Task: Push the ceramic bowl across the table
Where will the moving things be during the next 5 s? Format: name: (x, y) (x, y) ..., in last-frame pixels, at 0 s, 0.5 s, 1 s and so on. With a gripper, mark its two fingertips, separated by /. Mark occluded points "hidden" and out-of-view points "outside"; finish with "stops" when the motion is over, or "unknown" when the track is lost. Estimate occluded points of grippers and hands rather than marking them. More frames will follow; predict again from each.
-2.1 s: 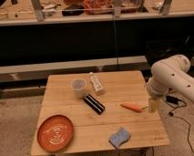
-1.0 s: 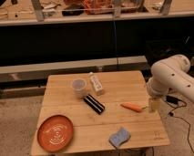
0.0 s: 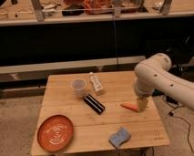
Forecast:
robot's right gripper: (139, 111)/(132, 89) (131, 111)/(123, 90) (122, 113)/(111, 92) (110, 114)/(99, 94) (103, 116)/(90, 98) (97, 117)/(83, 100) (94, 120)/(79, 103) (88, 120)/(79, 111) (79, 118)/(78, 116) (77, 118)/(76, 117) (76, 120)/(74, 119)

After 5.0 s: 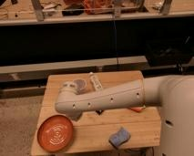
robot's right gripper: (76, 120)/(74, 119) (74, 123)/(73, 121) (72, 124)/(70, 123) (70, 126)/(69, 124) (69, 126)/(67, 125) stops

